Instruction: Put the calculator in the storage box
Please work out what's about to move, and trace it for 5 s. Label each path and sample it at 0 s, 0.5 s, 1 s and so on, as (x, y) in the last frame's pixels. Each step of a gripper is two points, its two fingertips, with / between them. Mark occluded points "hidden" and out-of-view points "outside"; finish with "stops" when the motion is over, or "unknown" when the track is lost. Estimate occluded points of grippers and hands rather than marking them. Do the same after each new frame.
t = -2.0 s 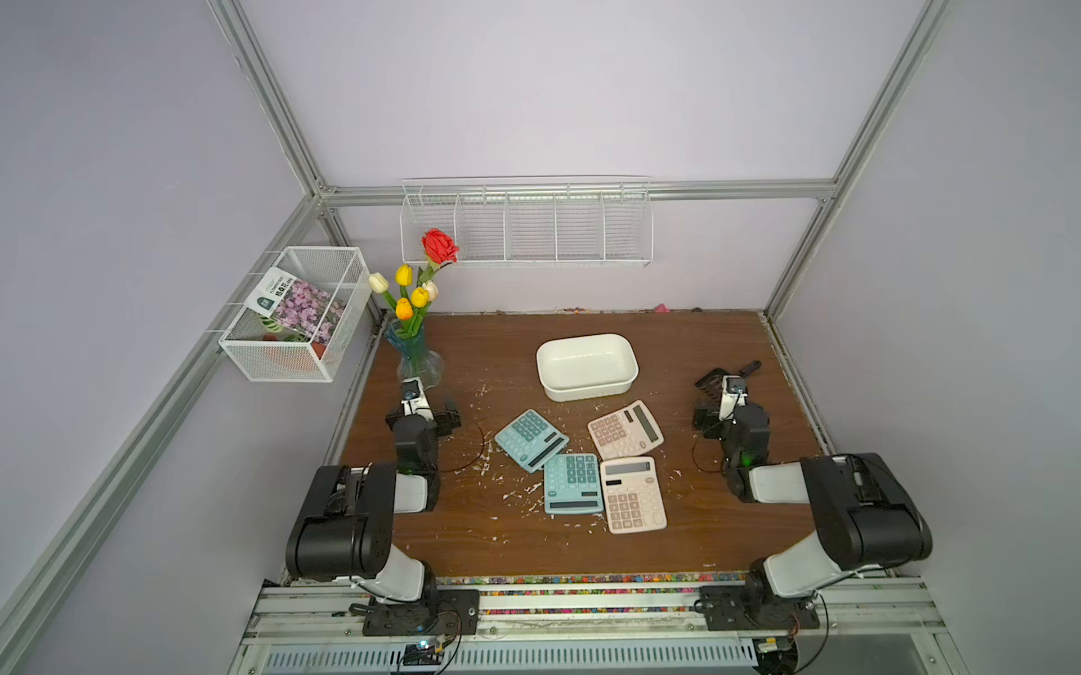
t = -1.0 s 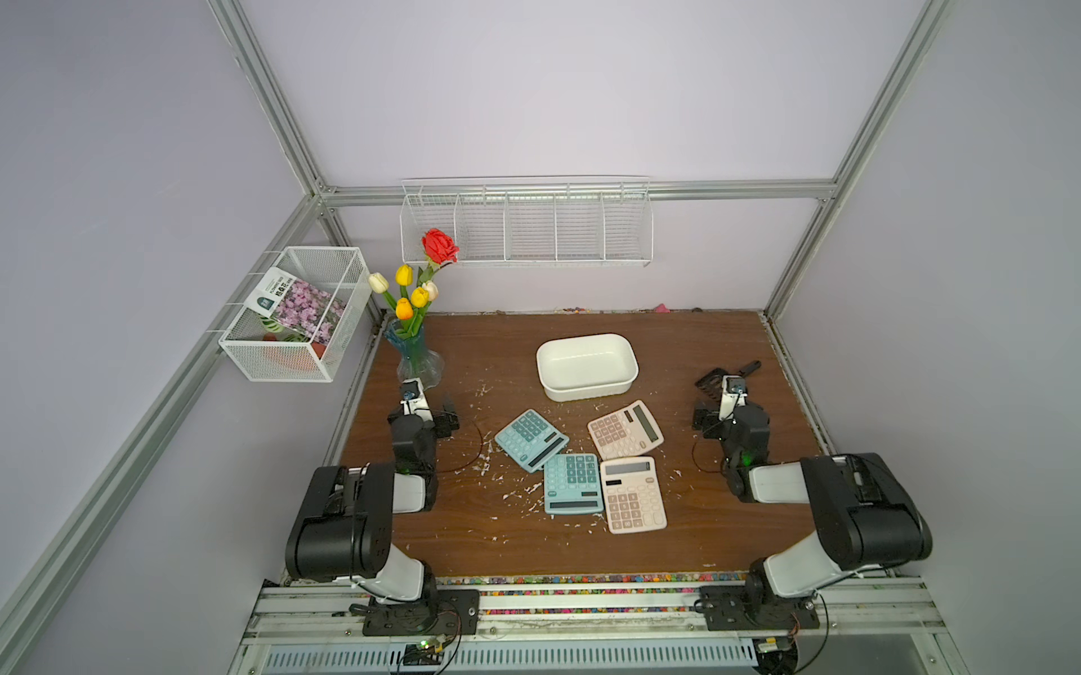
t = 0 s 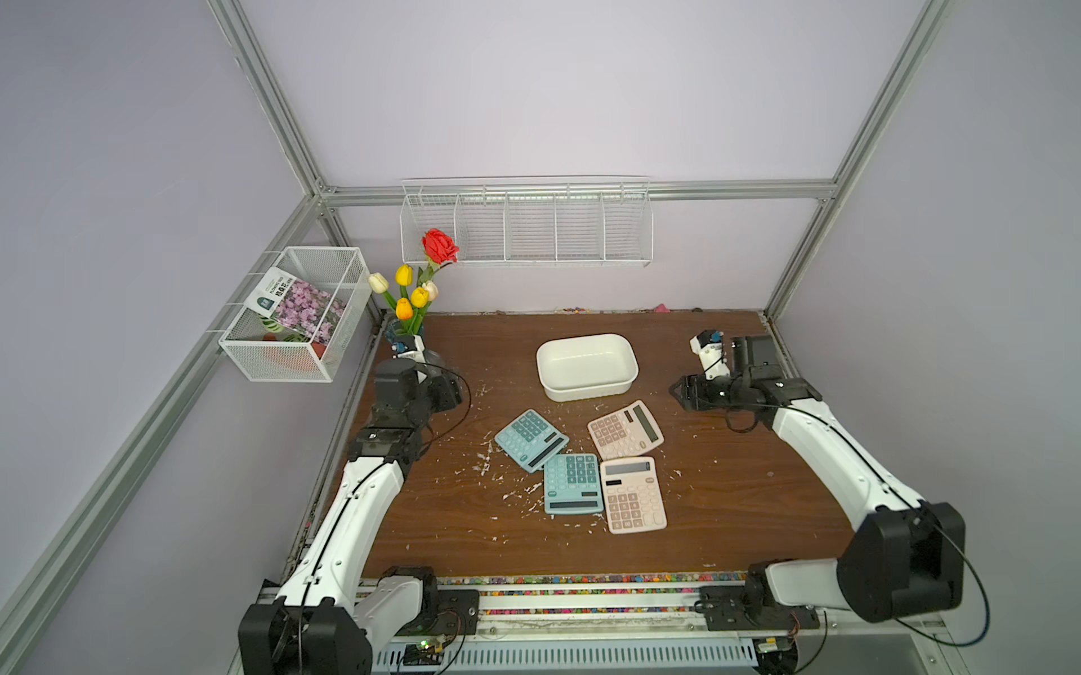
pink calculator: (625, 432) (625, 432) (625, 432) (625, 432) (624, 432) (622, 430) (622, 430) (630, 414) (642, 391) (655, 368) (621, 351)
robot's left gripper: (427, 378)/(457, 371) (439, 393)/(466, 386) stops
robot's right gripper: (670, 390)/(694, 387) (652, 411)/(665, 411) (648, 419)/(660, 420) (645, 417)/(655, 418) (643, 418)/(650, 419) (644, 414)/(649, 414) (642, 421)/(648, 422) (641, 421)/(644, 421) (671, 407)/(674, 407) (680, 362)/(684, 363) (640, 342)/(643, 343)

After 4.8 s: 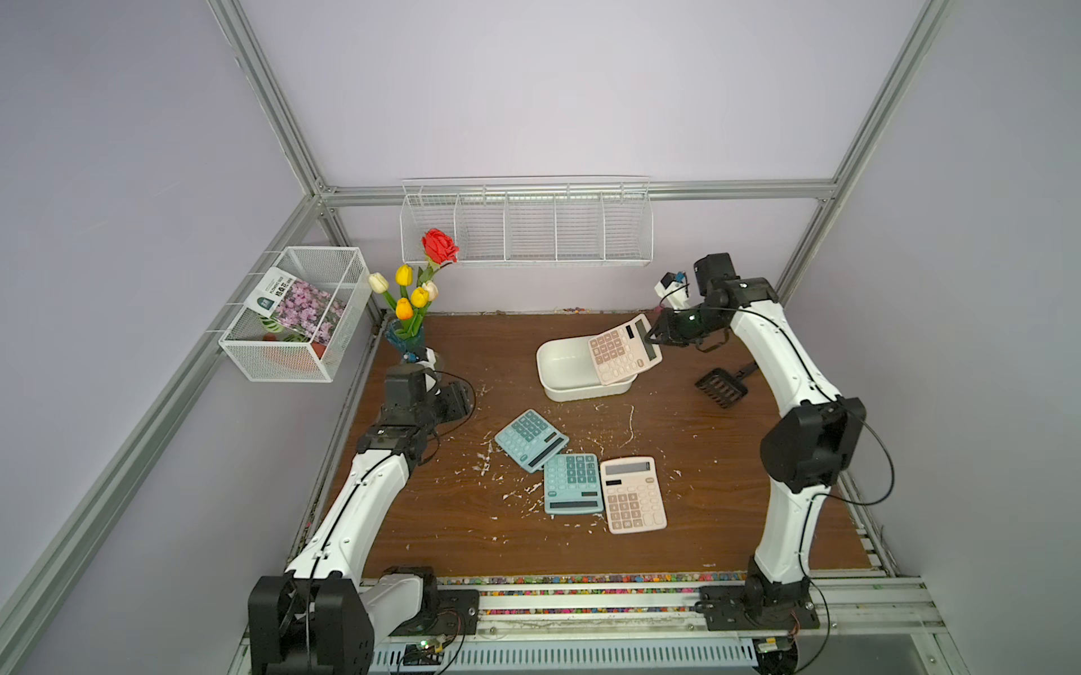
pink calculator: (625, 349) (613, 354) (602, 357) (598, 359) (598, 362) stops
robot's right gripper: (648, 340)/(651, 341) (633, 345)/(636, 346) (622, 348)/(625, 349) (618, 350)/(621, 351) (619, 355)/(622, 356) (620, 357)/(625, 358) (620, 359)/(627, 361) (637, 342)/(647, 344) (632, 405)/(645, 410) (630, 433)/(643, 427) (629, 446)/(636, 436)

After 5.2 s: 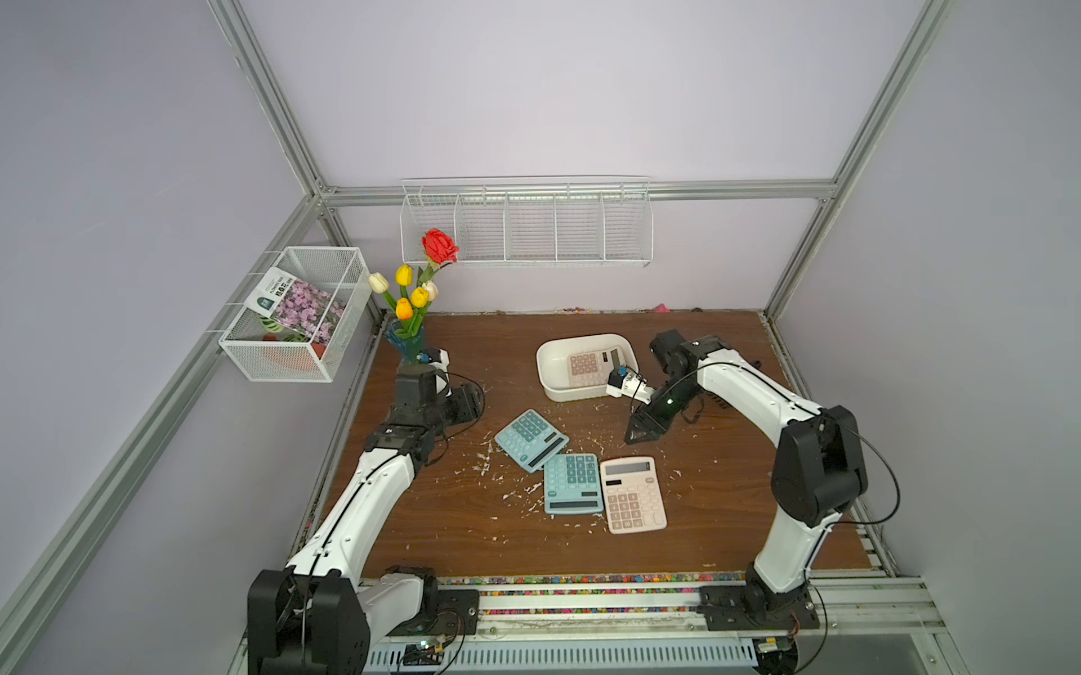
robot's left gripper: (456, 396)/(481, 390) (457, 398)/(482, 392) (457, 398)/(482, 392) (491, 390)/(511, 387) (578, 389)/(594, 396) (604, 419)/(618, 427) (611, 439)/(624, 447) (621, 451)/(633, 460) (623, 453)/(634, 462) (624, 455)/(635, 463) (625, 464)/(634, 470)
robot's right gripper: (628, 443)/(635, 432) (625, 452)/(631, 442) (625, 465)/(629, 454) (634, 419)/(646, 408) (663, 385)/(680, 379) (712, 389)/(732, 396) (711, 391)/(729, 399) stops

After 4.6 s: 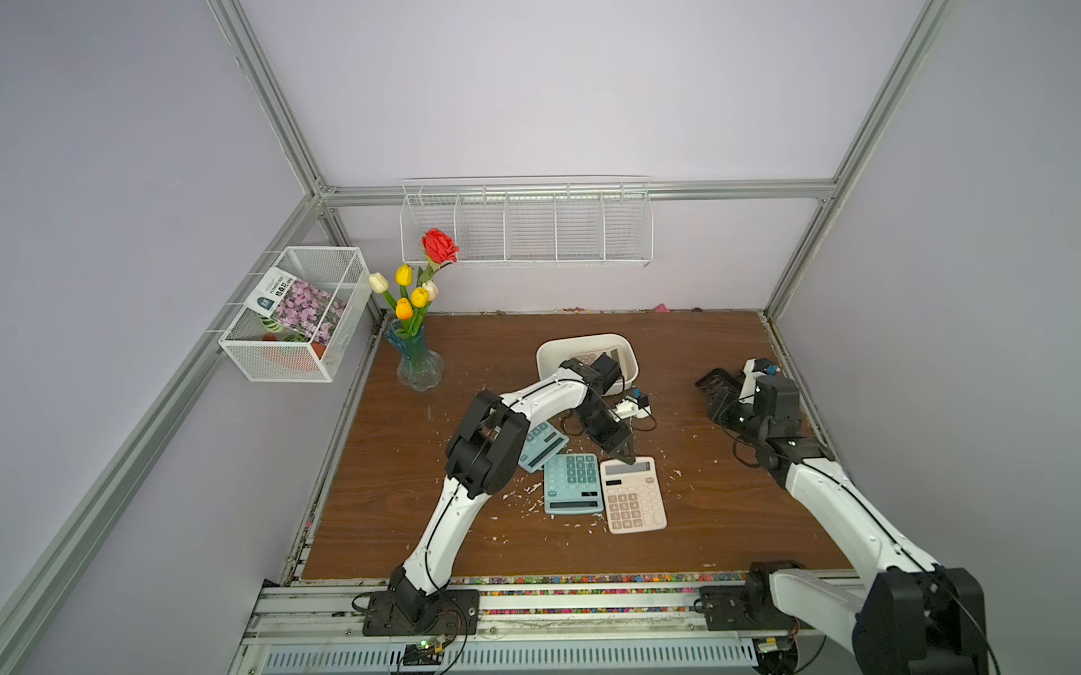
pink calculator: (633, 494) (633, 494) (633, 494) (637, 494) (637, 492) (611, 431) (582, 365) (568, 340) (570, 346) (570, 351) (573, 356)
robot's left gripper: (625, 456)/(635, 464) (625, 465)/(633, 471) (627, 464)/(633, 469) (627, 467)/(630, 469) (627, 465)/(629, 466) (603, 434)/(605, 435) (552, 349)/(555, 348) (543, 339)/(546, 338) (545, 340)/(548, 339) (546, 350)/(549, 348) (551, 352)/(553, 351)
robot's right gripper: (707, 393)/(723, 401) (706, 393)/(722, 400) (706, 393)/(722, 400) (707, 393)/(722, 399) (707, 394)/(722, 400) (708, 391)/(721, 399) (691, 384)/(702, 392) (681, 392)/(691, 400) (675, 394)/(685, 401) stops

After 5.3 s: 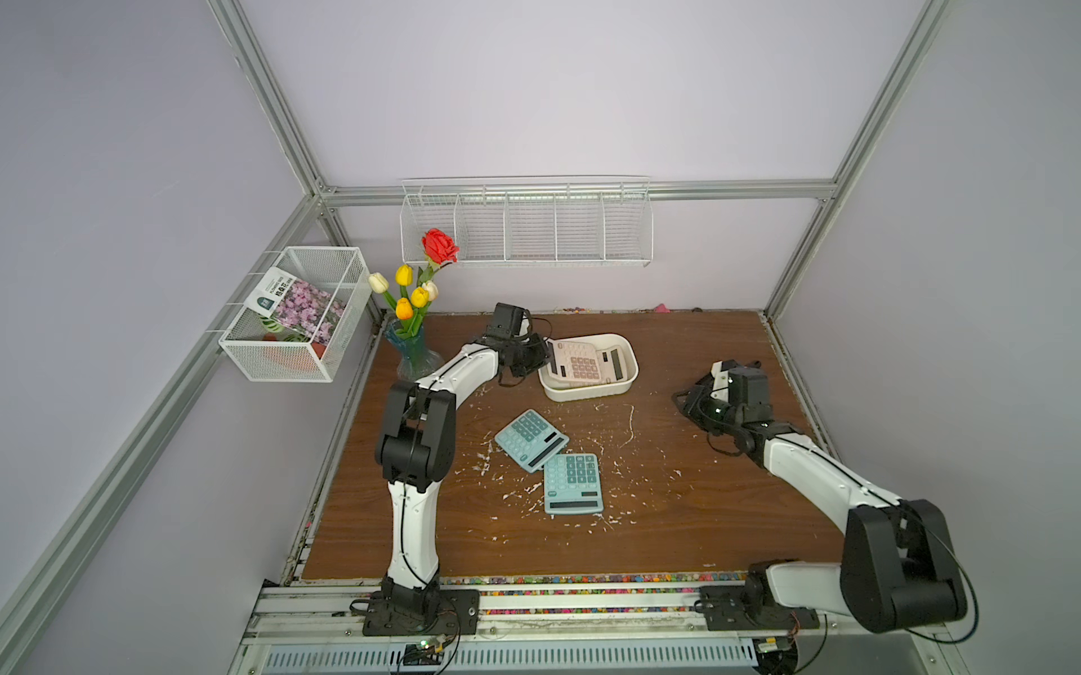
robot's left gripper: (551, 359)/(553, 357) (549, 365)/(551, 363) (549, 367)/(551, 365) (546, 368)/(552, 364) (545, 369)/(554, 363) (543, 367)/(553, 361) (538, 363)/(550, 357) (504, 350)/(512, 346) (484, 391)/(493, 387) (463, 409)/(475, 402) (458, 413)/(470, 406)
robot's right gripper: (672, 396)/(682, 404) (672, 397)/(682, 404) (672, 397)/(682, 404) (672, 397)/(682, 405) (672, 397)/(682, 405) (672, 397)/(682, 405) (668, 398)/(678, 406) (619, 417)/(627, 423) (588, 455)/(595, 464) (565, 455)/(572, 465) (546, 449)/(552, 458)

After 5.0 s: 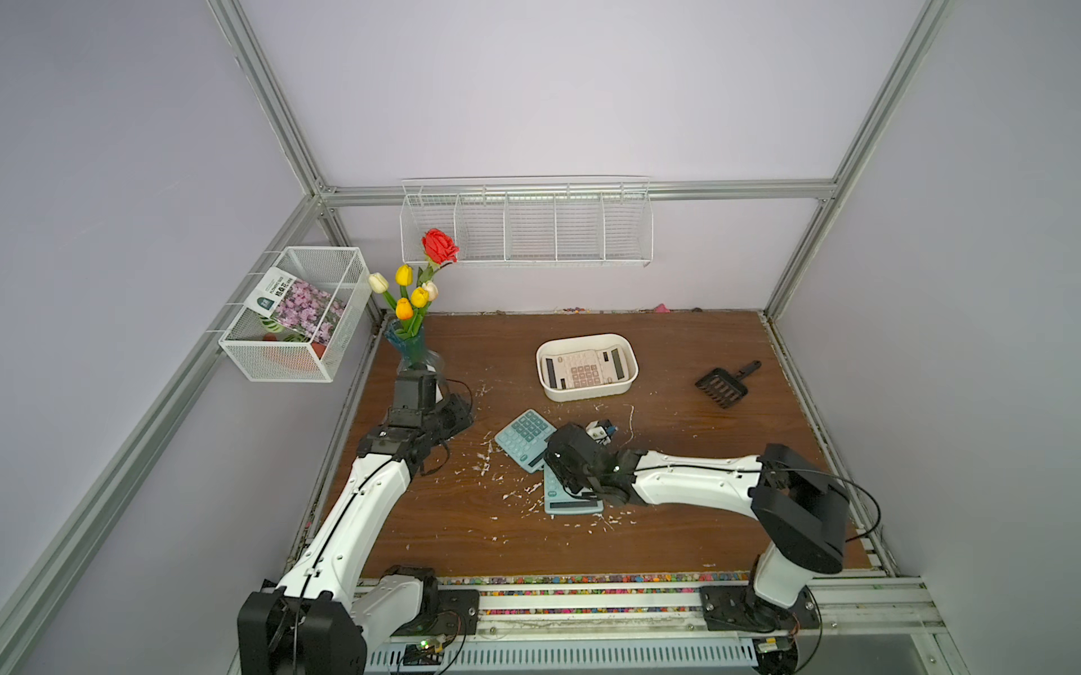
blue calculator: (530, 440) (530, 440) (530, 440) (529, 439) (528, 438) (527, 437) (564, 417) (584, 386) (598, 364) stops
robot's left gripper: (458, 413)/(471, 406) (455, 417)/(467, 409) (456, 417)/(468, 409) (455, 416)/(467, 409) (456, 416)/(468, 408) (456, 416)/(468, 409) (460, 411)/(471, 404) (476, 399)/(488, 391) (483, 396)/(495, 389) stops
robot's right gripper: (547, 449)/(553, 459) (547, 451)/(554, 460) (548, 447)/(554, 457) (543, 448)/(548, 456) (542, 448)/(545, 453) (546, 443)/(548, 446) (583, 428)/(586, 430) (615, 365)/(618, 366) (622, 356)/(624, 357) stops

